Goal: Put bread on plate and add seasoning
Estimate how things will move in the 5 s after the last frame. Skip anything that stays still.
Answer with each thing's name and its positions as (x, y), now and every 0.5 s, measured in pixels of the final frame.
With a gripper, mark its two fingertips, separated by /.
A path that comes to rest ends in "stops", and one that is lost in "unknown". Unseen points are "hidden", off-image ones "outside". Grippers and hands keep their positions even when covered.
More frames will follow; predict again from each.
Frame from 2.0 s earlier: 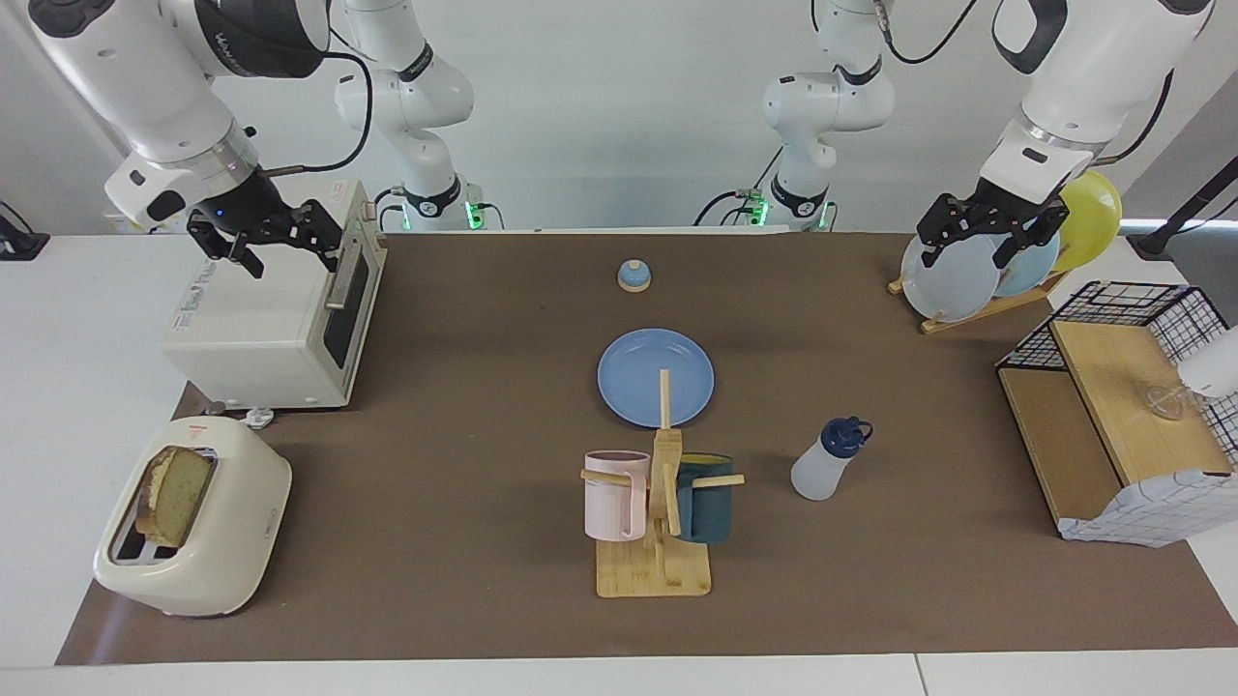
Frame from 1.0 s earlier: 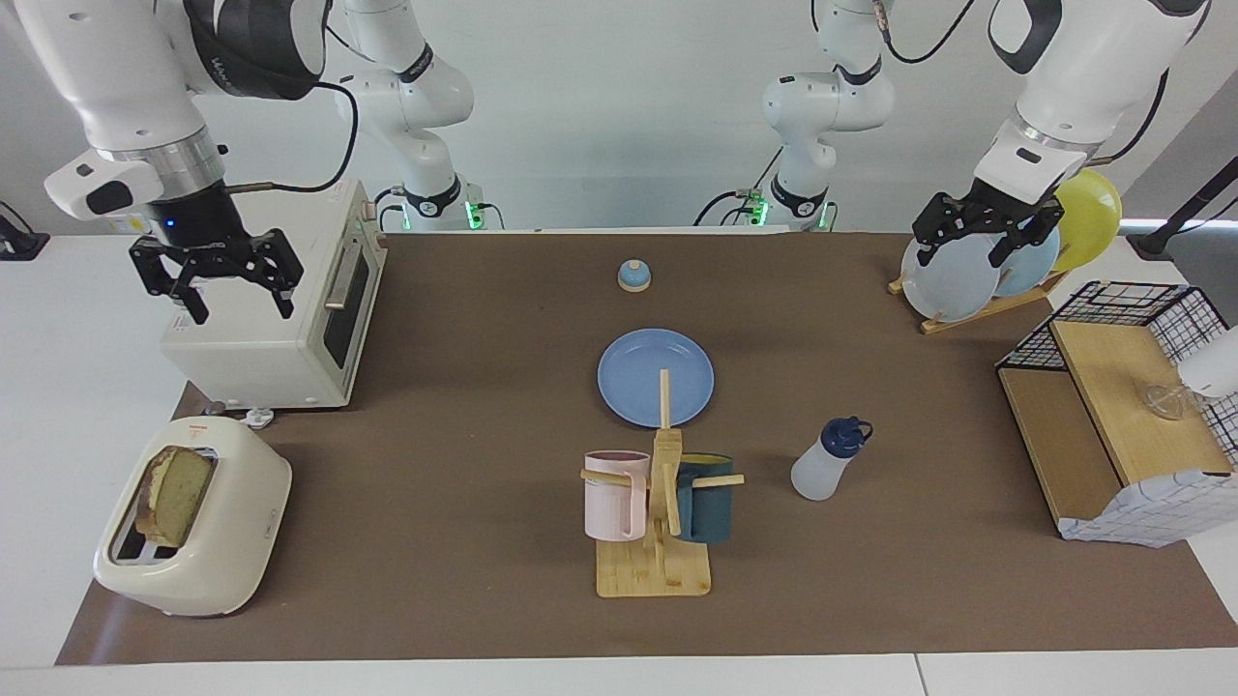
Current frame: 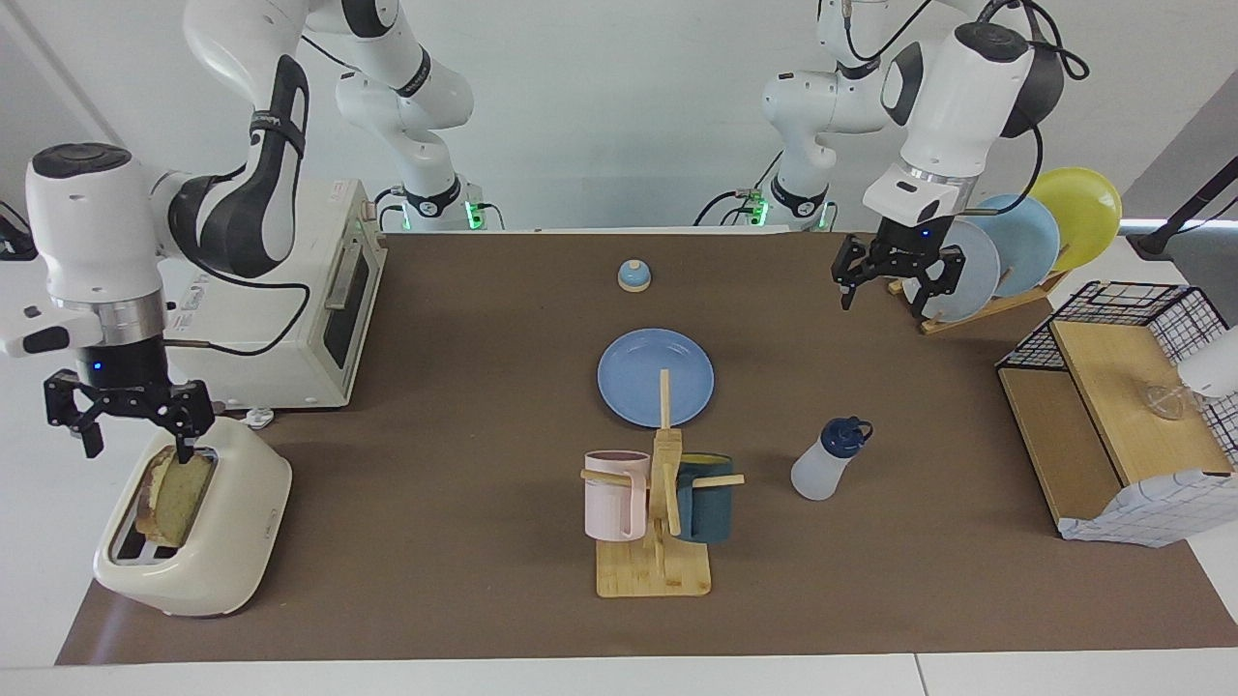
slice of bread: (174, 501) (174, 501) (174, 501) (174, 501) (173, 500) (169, 498) (219, 445) (370, 384) (521, 361) (615, 358) (655, 361)
robot's left gripper: (850, 307)/(914, 313) (814, 347)/(874, 355) (795, 374)/(850, 380) (776, 405)/(828, 411) (773, 414)/(824, 419) (788, 435)/(841, 438) (796, 452)/(850, 451) (801, 467)/(856, 465) (809, 484)/(866, 481) stops
robot's right gripper: (97, 456)/(181, 462) (105, 474)/(189, 479) (110, 477)/(169, 478) (124, 484)/(184, 484) (138, 488)/(180, 487) (151, 490)/(158, 490) (169, 429)/(176, 428) (368, 355)/(374, 354) (528, 335)/(534, 334) (620, 338)/(625, 338) (647, 347)/(652, 346)

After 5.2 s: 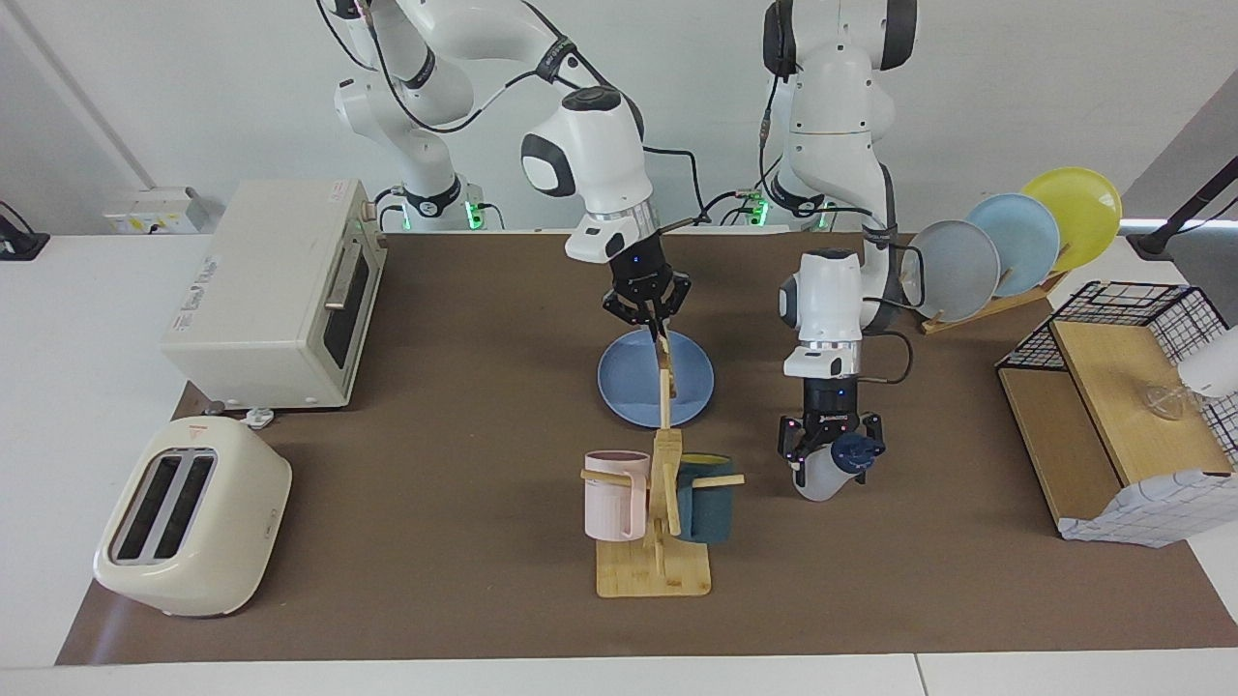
slice of bread: (663, 363) (665, 363) (661, 363) (653, 362) (641, 364) (629, 371) stops
seasoning bottle with blue cap: (834, 466) (836, 466) (842, 471) (858, 488) (873, 497) (893, 487) (883, 436) (881, 365) (872, 328) (858, 310) (843, 296)
robot's left gripper: (805, 487)/(859, 484) (815, 492)/(848, 490) (821, 495)/(849, 493) (839, 512)/(868, 509) (852, 518)/(884, 517) (869, 507)/(903, 508) (852, 453)/(887, 457) (856, 369)/(890, 383) (851, 337)/(880, 357) (845, 312)/(866, 335) (832, 301)/(847, 325)
robot's right gripper: (660, 342)/(664, 341) (660, 344)/(664, 343) (653, 344)/(657, 343) (633, 349)/(637, 348) (617, 354)/(624, 352) (588, 357)/(636, 348) (567, 364)/(624, 356) (565, 362)/(623, 355) (567, 345)/(627, 340) (562, 322)/(623, 318) (587, 263)/(648, 251)

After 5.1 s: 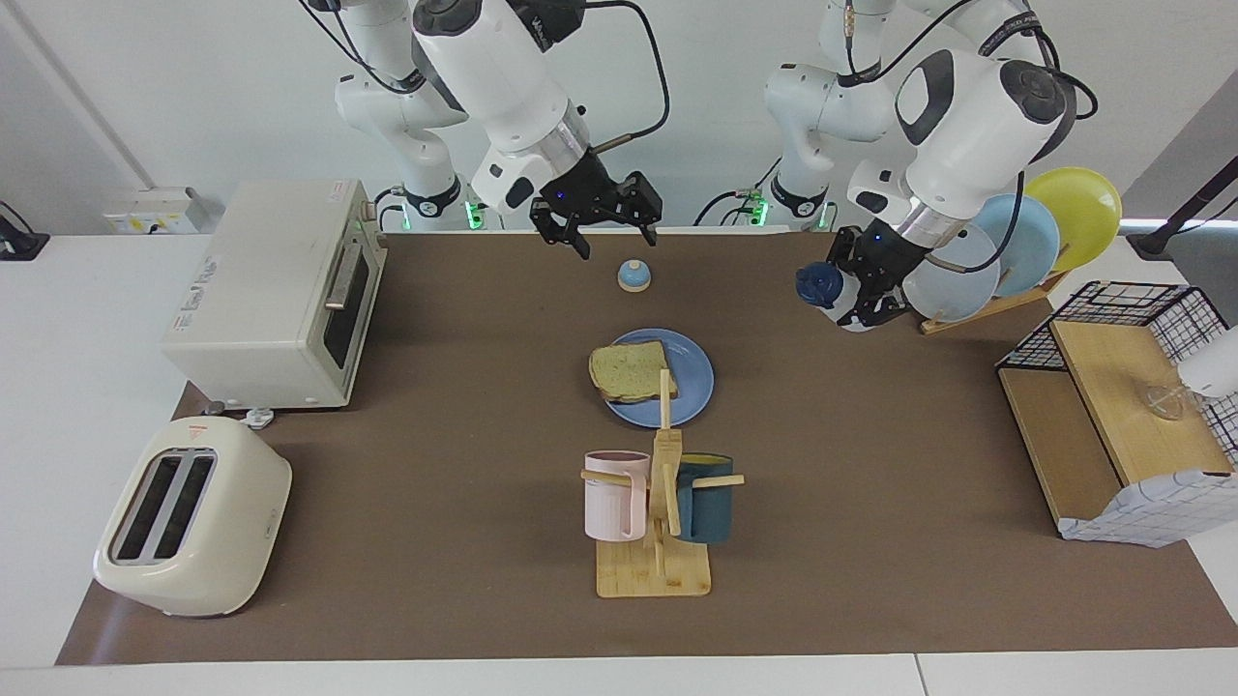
seasoning bottle with blue cap: (841, 294) (822, 284) (809, 276) (798, 268) (794, 266) (791, 263) stops
robot's left gripper: (830, 299)/(845, 324) (811, 289)/(823, 314) (800, 278)/(811, 302) (788, 270)/(797, 295) (785, 269)/(794, 293) (781, 264)/(789, 288) stops
robot's right gripper: (591, 255)/(653, 243) (638, 223)/(699, 210) (674, 230)/(735, 216) (702, 236)/(756, 223) (722, 252)/(767, 242) (731, 252)/(765, 245) (738, 248)/(769, 240) (744, 248)/(760, 245) (747, 249)/(754, 247) (747, 250)/(751, 249) (729, 259)/(732, 258)

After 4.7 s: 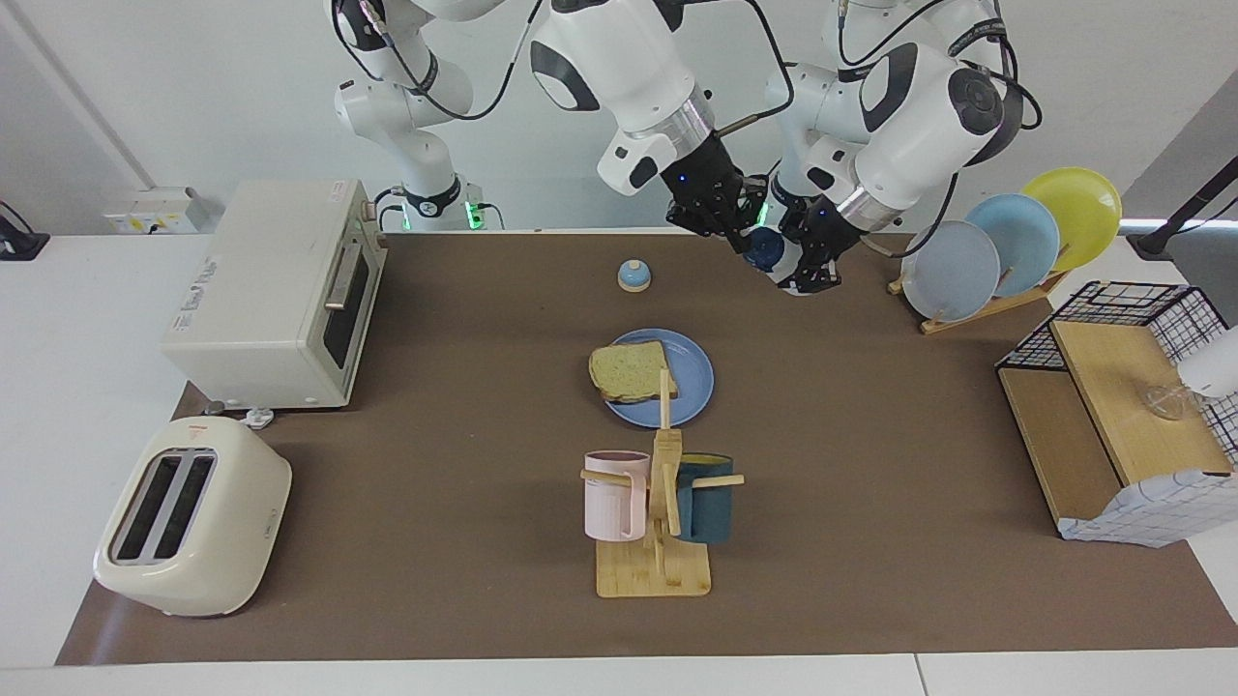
seasoning bottle with blue cap: (789, 261) (782, 259) (780, 257) (776, 261) (777, 265) (758, 268) (744, 281) (737, 294) stops
robot's left gripper: (776, 262)/(784, 287) (774, 261)/(782, 286) (772, 259)/(780, 284) (770, 263)/(780, 288) (771, 266)/(781, 291) (758, 271)/(769, 294) (746, 280)/(756, 300) (751, 296)/(760, 315) (750, 299)/(758, 317) (748, 296)/(752, 313) (757, 291)/(760, 308)
robot's right gripper: (742, 252)/(745, 252) (727, 258)/(730, 258) (705, 270)/(708, 270) (688, 284)/(698, 283) (588, 308)/(646, 304) (394, 313)/(460, 314) (253, 274)/(321, 275) (242, 272)/(308, 274) stops

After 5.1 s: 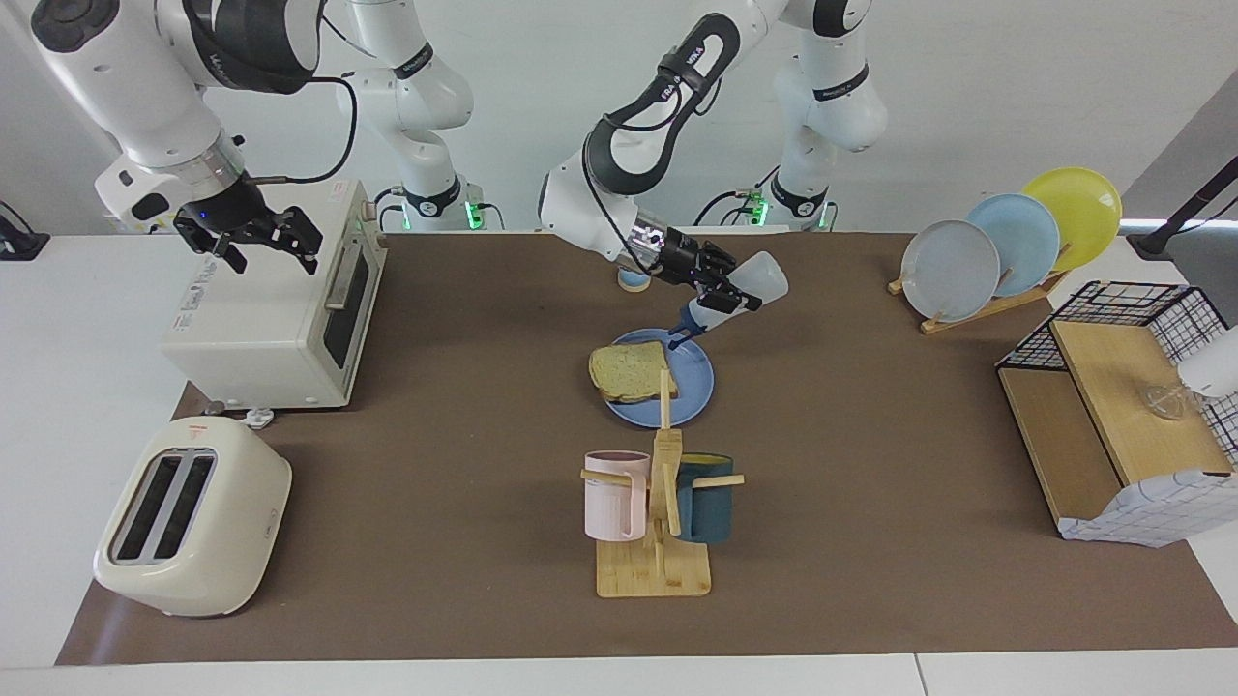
seasoning bottle with blue cap: (735, 294) (741, 279) (728, 269) (699, 260) (691, 290) (740, 333) (728, 331) (680, 295) (742, 335) (740, 340) (704, 303)
robot's left gripper: (758, 290)/(761, 307) (764, 276)/(767, 292) (754, 261)/(755, 276) (721, 251)/(721, 265) (710, 290)/(710, 305) (782, 337)/(787, 354) (747, 326)/(748, 342) (694, 285)/(691, 300) (779, 339)/(782, 355) (757, 335)/(757, 351) (729, 304)/(727, 319)

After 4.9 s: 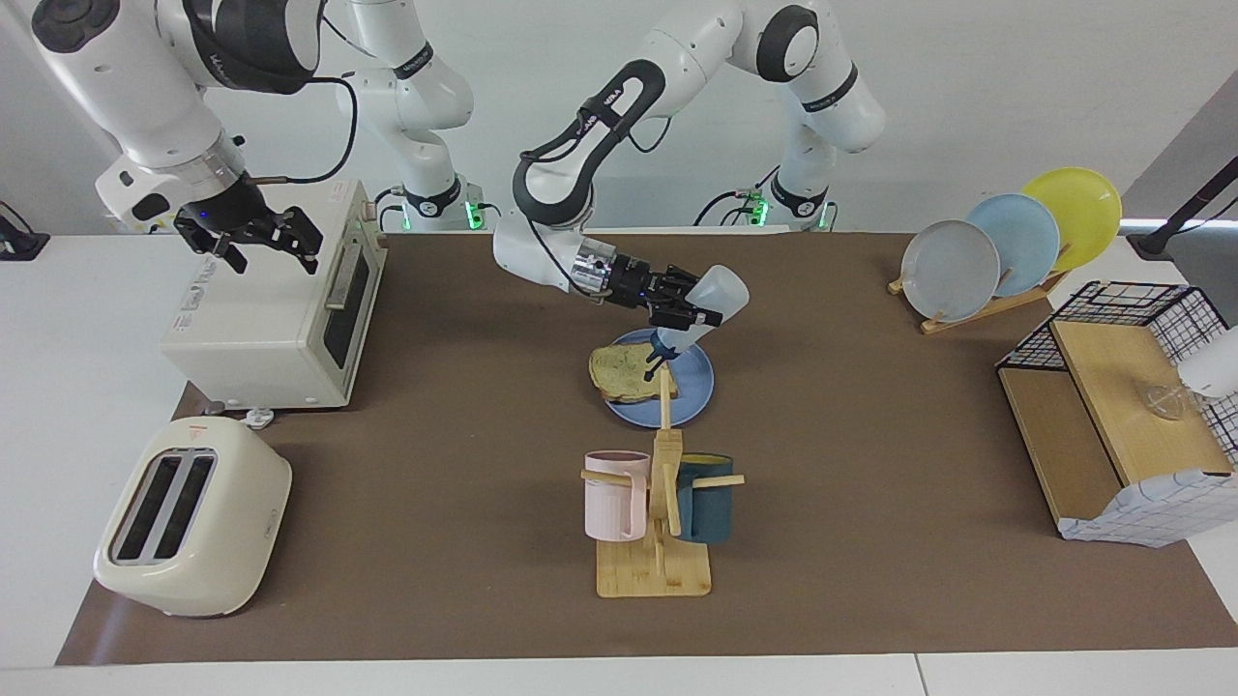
seasoning bottle with blue cap: (700, 309) (733, 276) (790, 266) (839, 289) (850, 326) (860, 357) (864, 373) (867, 384) (861, 389) (848, 413) (836, 435)
robot's left gripper: (725, 307)/(723, 322) (750, 275)/(753, 288) (814, 260)/(829, 272) (853, 289)/(877, 302) (846, 330)/(876, 342) (846, 372)/(880, 382) (841, 390)/(874, 396) (847, 404)/(878, 408) (839, 413)/(869, 415) (833, 432)/(862, 434) (818, 455)/(846, 458)

